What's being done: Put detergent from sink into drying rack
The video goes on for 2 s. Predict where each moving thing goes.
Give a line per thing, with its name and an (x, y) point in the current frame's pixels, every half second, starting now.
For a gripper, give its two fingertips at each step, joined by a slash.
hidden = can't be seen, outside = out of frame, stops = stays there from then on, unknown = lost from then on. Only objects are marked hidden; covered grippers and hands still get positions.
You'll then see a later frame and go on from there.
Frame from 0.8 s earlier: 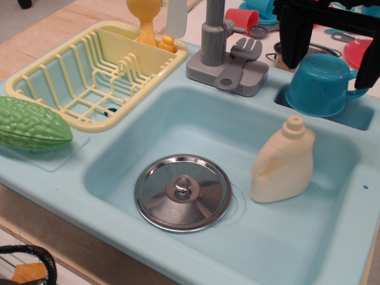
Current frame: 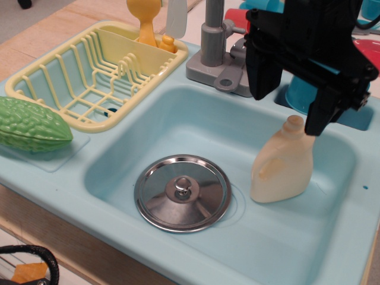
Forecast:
cream detergent bottle: (284, 164) (284, 164) (284, 164) (276, 166) (238, 122)
black robot gripper: (258, 99)/(312, 135) (256, 118)/(307, 151) (267, 145)/(310, 170) (263, 149)/(298, 168) (224, 109)/(263, 125)

